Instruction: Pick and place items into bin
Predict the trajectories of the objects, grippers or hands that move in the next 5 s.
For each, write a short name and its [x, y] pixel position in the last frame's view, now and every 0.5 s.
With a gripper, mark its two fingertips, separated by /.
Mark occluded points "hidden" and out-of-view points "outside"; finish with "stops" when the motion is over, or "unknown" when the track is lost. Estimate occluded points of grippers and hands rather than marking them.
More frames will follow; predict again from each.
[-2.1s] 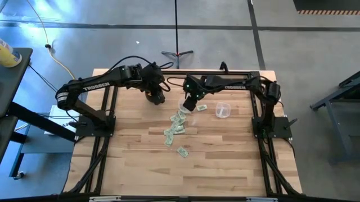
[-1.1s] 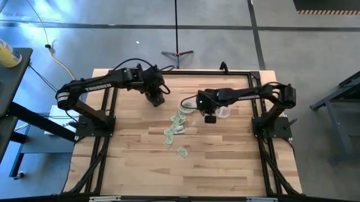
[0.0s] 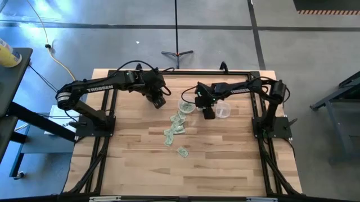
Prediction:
miniature dollar bill: [202, 107] [201, 109] hidden hidden hidden hidden hidden hidden [186, 103] stops
robot's left gripper: [160, 92]/[162, 96] [161, 92]/[163, 96] [161, 92]/[164, 95] [161, 96]/[163, 100] [159, 106]/[161, 109] [164, 112]/[166, 115] [165, 111]/[166, 115] [165, 111]/[166, 114] [167, 111]/[168, 114] [177, 112]/[178, 115] [182, 113]/[184, 116]
robot's right gripper: [203, 112]/[202, 106] [204, 110]/[204, 110] [197, 105]/[197, 105] [186, 104]/[186, 103] [187, 110]/[187, 102] [190, 118]/[190, 114] [186, 116]/[186, 115] [187, 117]/[187, 117] [190, 111]/[190, 111] [203, 112]/[203, 112] [204, 111]/[204, 111]

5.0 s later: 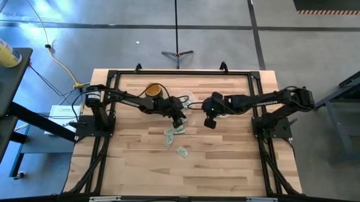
miniature dollar bill: [182, 111] hidden hidden hidden [174, 122] stops
miniature dollar bill: [180, 121] [180, 121] hidden hidden [174, 126] [174, 127] [175, 126] [180, 119] [184, 103] stops
robot's left gripper: [182, 113]/[184, 116] [181, 115]/[183, 118] [179, 124]/[180, 127] [173, 124]/[173, 128] [159, 129]/[159, 133] [146, 122]/[147, 127] [145, 121]/[146, 126] [146, 120]/[146, 124] [151, 118]/[152, 123] [165, 118]/[165, 122] [168, 121]/[168, 125]
robot's right gripper: [204, 111]/[204, 111] [205, 110]/[205, 110] [204, 111]/[204, 111] [197, 124]/[196, 117] [180, 133]/[180, 124] [181, 136]/[181, 128] [181, 131]/[181, 128] [186, 121]/[186, 120] [192, 102]/[192, 101] [194, 103]/[197, 95] [204, 112]/[205, 102]

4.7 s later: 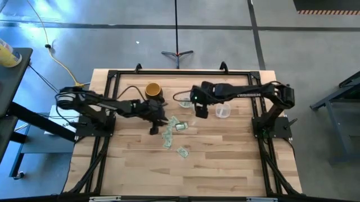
miniature dollar bill: [170, 122] [170, 122] [170, 122] hidden hidden hidden [186, 102] stops
robot's left gripper: [168, 120]/[168, 125] [170, 114]/[169, 120] [174, 102]/[176, 110] [170, 118]/[169, 126] [170, 119]/[169, 125] [169, 114]/[169, 115] [184, 93]/[184, 96] [178, 109]/[176, 117] [164, 123]/[163, 127] [151, 121]/[152, 128] [146, 119]/[146, 126]
robot's right gripper: [197, 106]/[199, 96] [207, 115]/[208, 105] [212, 111]/[214, 100] [213, 113]/[216, 102] [212, 112]/[215, 102] [213, 112]/[216, 102] [215, 111]/[218, 101] [212, 114]/[215, 104] [194, 130]/[193, 120] [184, 131]/[183, 121] [181, 129]/[181, 120]

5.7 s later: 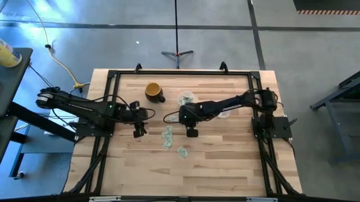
miniature dollar bill: [174, 118] [174, 118] [174, 118] [174, 118] hidden hidden hidden [187, 101] stops
robot's left gripper: [147, 117]/[148, 123] [151, 114]/[152, 120] [157, 112]/[159, 118] [171, 115]/[170, 120] [175, 113]/[174, 123] [175, 117]/[174, 122] [184, 104]/[184, 105] [187, 96]/[187, 98] [187, 96]/[188, 101] [184, 99]/[183, 108] [166, 104]/[167, 112]
robot's right gripper: [185, 123]/[185, 123] [189, 100]/[189, 100] [184, 101]/[185, 97] [190, 104]/[191, 94] [199, 110]/[199, 100] [207, 107]/[209, 98] [213, 104]/[218, 95] [213, 103]/[218, 94] [213, 103]/[218, 94] [206, 120]/[206, 111] [192, 128]/[190, 119]

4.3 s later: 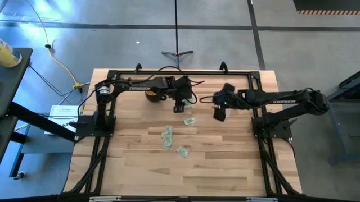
miniature dollar bill: [190, 121] [190, 121] hidden hidden hidden [184, 101] stops
miniature dollar bill: [167, 135] [167, 135] [167, 135] [167, 135] [167, 135] [167, 135] [167, 135] [167, 135] [167, 134] [167, 134] [173, 121]
robot's left gripper: [185, 96]/[185, 104] [174, 103]/[174, 111] [157, 107]/[159, 115] [154, 108]/[156, 115] [155, 107]/[157, 114] [159, 104]/[161, 111] [158, 112]/[159, 119] [164, 130]/[162, 137] [163, 132]/[163, 139] [167, 131]/[167, 134] [171, 118]/[171, 120]
robot's right gripper: [212, 106]/[216, 97] [196, 126]/[195, 116] [190, 129]/[188, 120] [191, 121]/[191, 116] [192, 120]/[192, 119] [188, 95]/[188, 95] [186, 100]/[187, 94] [198, 117]/[197, 108] [197, 122]/[197, 112] [198, 119]/[199, 109] [199, 116]/[200, 107]

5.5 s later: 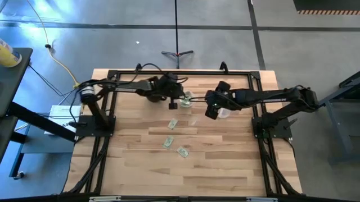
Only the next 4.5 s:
miniature dollar bill: [173, 123] [173, 123] [173, 123] [173, 123] hidden hidden hidden [187, 101] stops
robot's left gripper: [184, 94]/[184, 95] [182, 98]/[182, 100] [185, 91]/[185, 95] [171, 117]/[171, 122] [171, 116]/[175, 124] [171, 119]/[174, 124] [178, 116]/[178, 116] [189, 95]/[189, 96] [187, 100]/[187, 101] [188, 96]/[188, 99]
robot's right gripper: [207, 103]/[211, 94] [212, 98]/[217, 90] [210, 98]/[215, 90] [204, 107]/[207, 98] [208, 108]/[210, 99] [217, 111]/[219, 103] [214, 109]/[217, 101] [216, 98]/[222, 92] [219, 95]/[226, 90] [219, 96]/[226, 90]

